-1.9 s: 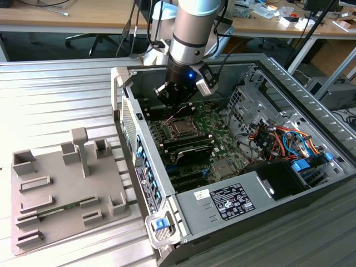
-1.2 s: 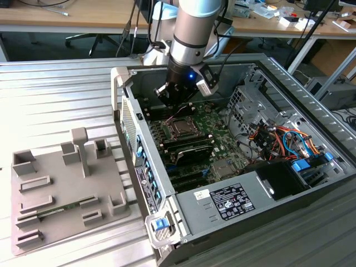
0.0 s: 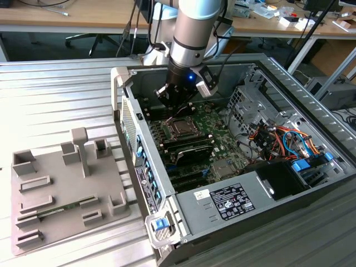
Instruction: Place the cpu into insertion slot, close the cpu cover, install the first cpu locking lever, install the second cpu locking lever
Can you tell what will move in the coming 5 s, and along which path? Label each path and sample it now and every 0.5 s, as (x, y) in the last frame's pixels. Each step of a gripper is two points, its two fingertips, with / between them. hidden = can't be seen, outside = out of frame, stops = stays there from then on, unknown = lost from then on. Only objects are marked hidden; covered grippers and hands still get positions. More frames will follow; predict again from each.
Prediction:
gripper: (174, 111)/(174, 111) (175, 112)/(175, 112) (176, 112)/(176, 112) (176, 112)/(176, 112) (177, 113)/(177, 113) (179, 112)/(179, 113) (181, 112)/(181, 112) (183, 112)/(183, 112) stops

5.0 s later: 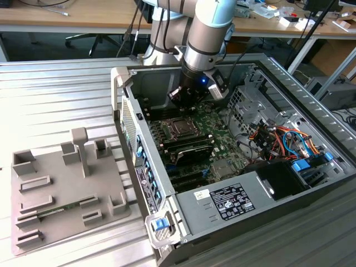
gripper: (185, 112)/(185, 112) (185, 112)/(185, 112) (186, 112)/(186, 112) (186, 113)/(186, 113) (187, 113)/(187, 113) (188, 113)/(188, 113) (188, 112)/(188, 112) (187, 112)/(187, 112) (182, 113)/(182, 113) (177, 114)/(177, 114) (173, 114)/(173, 114)

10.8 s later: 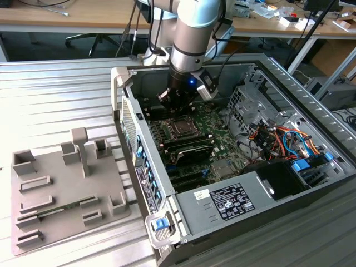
gripper: (176, 114)/(176, 114) (178, 113)/(178, 114) (179, 113)/(179, 113) (181, 114)/(181, 114) (182, 114)/(182, 114) (184, 114)/(184, 114) (185, 114)/(185, 114) (185, 113)/(185, 113) (191, 117)/(191, 117) (194, 117)/(193, 117) (194, 116)/(194, 116)

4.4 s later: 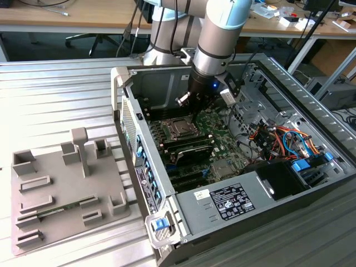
gripper: (193, 117)/(193, 117) (194, 116)/(194, 116) (194, 116)/(194, 116) (194, 116)/(194, 116) (194, 116)/(194, 116) (196, 118)/(195, 118) (198, 120)/(198, 120) (200, 121)/(200, 121) (202, 122)/(202, 122) (203, 125)/(203, 125) (204, 127)/(203, 127)

